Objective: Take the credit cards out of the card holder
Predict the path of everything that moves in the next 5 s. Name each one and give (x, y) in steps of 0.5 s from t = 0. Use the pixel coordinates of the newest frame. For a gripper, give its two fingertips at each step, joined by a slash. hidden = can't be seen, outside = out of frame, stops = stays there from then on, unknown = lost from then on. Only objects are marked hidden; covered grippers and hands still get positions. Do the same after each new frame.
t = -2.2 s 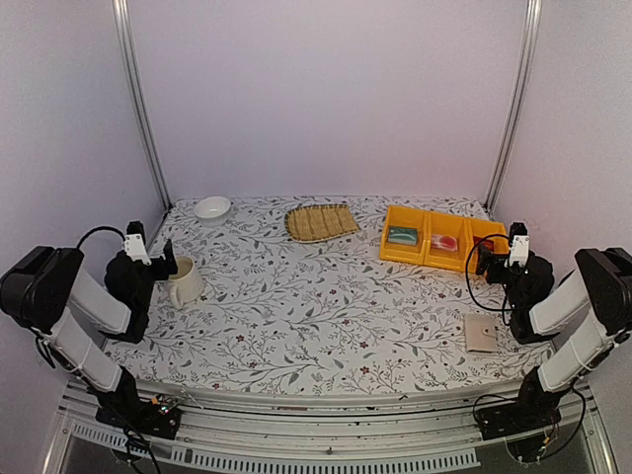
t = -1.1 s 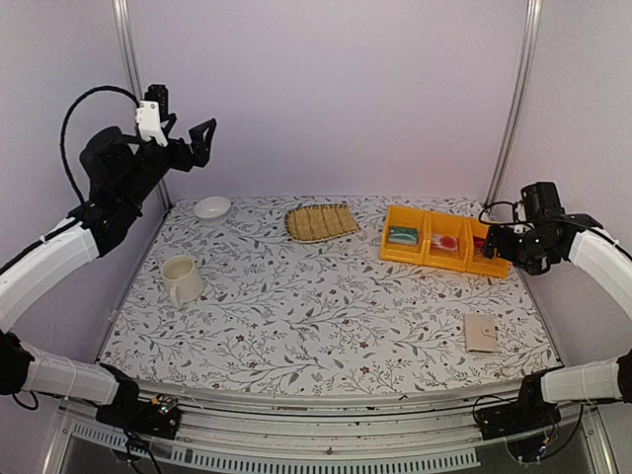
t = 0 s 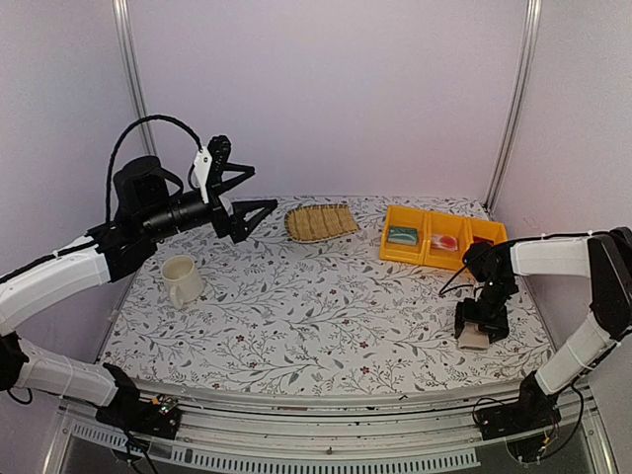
cream card holder: (474, 332) (460, 308) (321, 190) (302, 191) (303, 193) (302, 206) (306, 217) (310, 206) (313, 194) (302, 180) (292, 168)
left gripper: (278, 203)/(255, 171) (279, 202)/(257, 171) (291, 198)/(277, 182) (296, 182)/(284, 164) (299, 175)/(293, 169) (295, 189)/(292, 184) (299, 203)/(295, 197) (304, 215)/(291, 193) (307, 214)/(294, 195) (300, 196)/(294, 191) (293, 183)/(289, 180)
right gripper: (457, 336)/(491, 341) (450, 316)/(474, 319) (310, 203)/(317, 199) (296, 201)/(301, 197) (288, 208)/(297, 201) (330, 220)/(337, 185) (319, 225)/(326, 207) (313, 211)/(318, 205) (315, 198)/(318, 194) (331, 174)/(349, 165) (330, 157)/(350, 144)

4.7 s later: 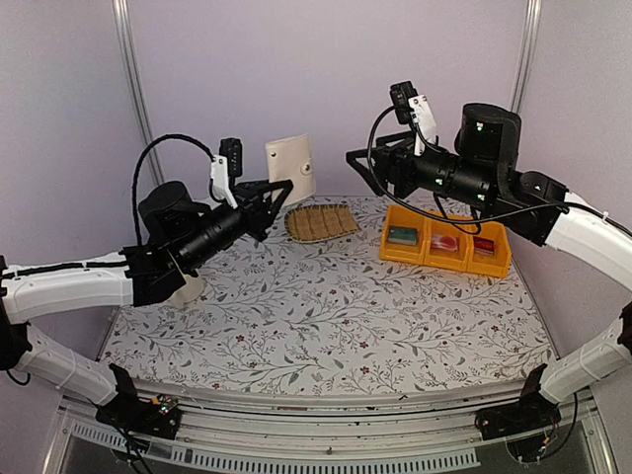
cream card holder: (291, 170) (292, 166) (294, 167) (296, 171) (296, 174) (294, 178) (294, 176) (297, 177) (309, 184) (318, 187) (321, 191)
left gripper: (292, 185)/(288, 182) (294, 182)/(290, 179) (297, 182)/(293, 179) (299, 185)/(295, 182) (298, 187)/(294, 184) (298, 191)/(294, 188) (295, 189)/(291, 186) (298, 190)/(294, 187) (308, 199)/(304, 195) (314, 203)/(310, 200) (317, 207)/(313, 203)
right gripper: (347, 156)/(376, 141) (314, 157)/(324, 148) (302, 162)/(304, 157) (304, 167)/(306, 163) (304, 171)/(306, 167) (305, 176)/(307, 172) (343, 192)/(347, 188) (341, 188)/(358, 166) (338, 188)/(348, 173) (342, 191)/(349, 180) (346, 201)/(353, 189)

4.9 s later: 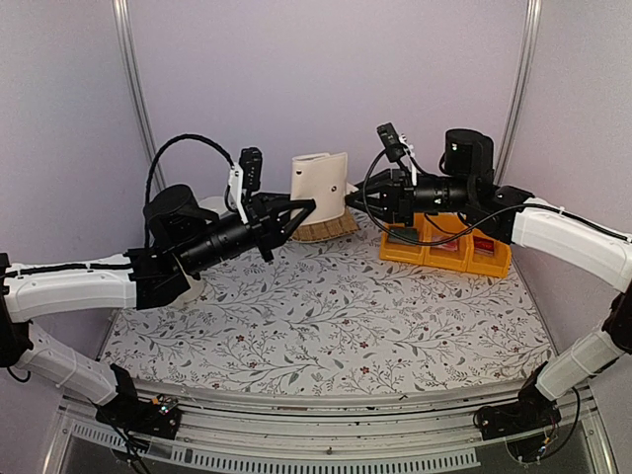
cream card holder: (319, 189) (327, 197) (329, 200) (329, 205) (332, 212) (335, 217) (335, 211) (337, 209) (340, 204) stops
left gripper: (316, 204)/(312, 200) (321, 214)/(317, 210) (323, 217)/(319, 213) (326, 219)/(312, 207) (321, 236)/(309, 217) (318, 252)/(306, 223) (325, 258)/(307, 219) (329, 265)/(312, 222) (334, 261)/(315, 221) (336, 238)/(319, 218) (333, 224)/(327, 220)
right gripper: (345, 200)/(352, 188) (350, 203)/(355, 192) (356, 206)/(361, 198) (358, 206)/(361, 201) (355, 196)/(358, 192) (353, 185)/(356, 181) (355, 171)/(358, 167) (357, 163)/(360, 159) (357, 158)/(360, 154) (358, 157)/(361, 153) (365, 163)/(368, 158)

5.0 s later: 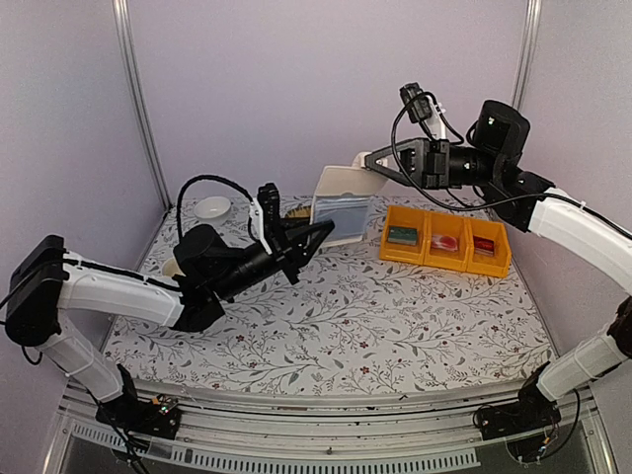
cream card holder: (345, 203) (328, 226) (320, 242) (321, 249) (324, 238) (328, 217) (330, 211) (327, 214) (324, 218) (300, 207) (307, 222)
red VIP card: hidden hidden hidden hidden hidden hidden (316, 212) (314, 216) (311, 221) (295, 208) (302, 224)
left gripper: (334, 224)/(328, 219) (319, 229)/(315, 226) (313, 240)/(310, 236) (312, 249)/(310, 245) (307, 246)/(300, 232) (298, 235)/(285, 206) (301, 229)/(287, 208) (306, 229)/(296, 216) (311, 229)/(305, 225) (294, 211)/(290, 208) (302, 229)/(297, 226)
right gripper: (364, 162)/(367, 158) (370, 182)/(380, 162) (340, 218)/(356, 191) (319, 238)/(330, 223) (327, 225)/(331, 220) (335, 203)/(339, 200) (351, 189)/(355, 186) (344, 196)/(348, 193) (333, 206)/(337, 202) (369, 192)/(371, 189) (353, 207)/(354, 202)

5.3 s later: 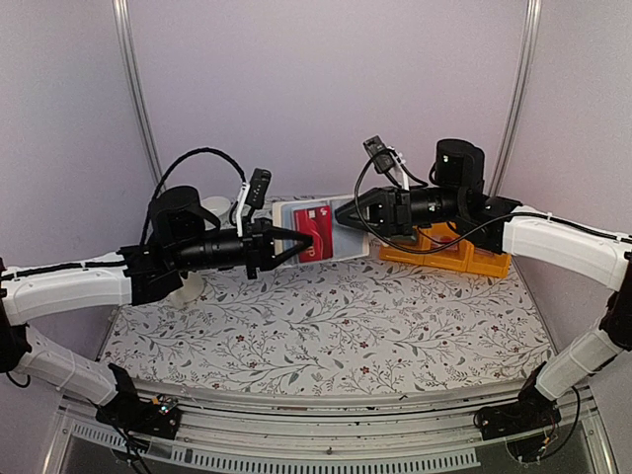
red VIP card: (313, 234) (312, 229) (316, 232) (319, 233) (327, 231) (328, 232) (328, 231) (328, 231) (328, 231) (331, 233) (344, 227)
right gripper: (335, 217)/(336, 211) (333, 228)/(334, 222) (332, 232)/(333, 227) (334, 234)/(335, 229) (341, 232)/(343, 228) (344, 233)/(345, 227) (346, 229)/(346, 220) (345, 228)/(345, 219) (343, 227)/(344, 223) (345, 229)/(346, 225) (356, 221)/(357, 217)

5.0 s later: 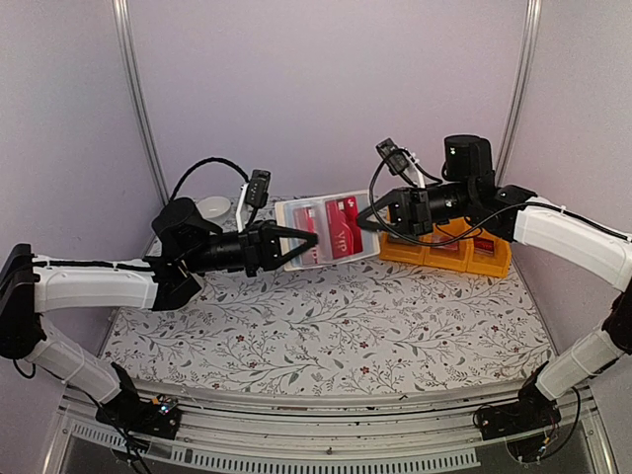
cream card holder: (327, 230) (331, 234) (328, 234) (324, 235) (317, 237) (310, 238) (301, 234) (292, 230) (284, 226) stops
red VIP card: (344, 227) (342, 234) (353, 229) (372, 222) (404, 208) (460, 207) (484, 220) (485, 229) (485, 238) (485, 243) (484, 243)
left gripper: (318, 239)/(313, 236) (320, 243)/(315, 240) (319, 242)/(314, 239) (317, 243)/(312, 240) (308, 244)/(303, 241) (301, 245)/(296, 242) (292, 242)/(287, 239) (283, 238)/(279, 235) (275, 234)/(271, 232) stops
right gripper: (355, 221)/(357, 217) (356, 220)/(356, 213) (359, 224)/(360, 220) (375, 217)/(376, 213) (406, 203)/(408, 200) (461, 202)/(462, 199) (491, 218)/(492, 215) (488, 228)/(489, 225) (486, 238)/(487, 235) (484, 244)/(485, 239) (481, 246)/(482, 237)

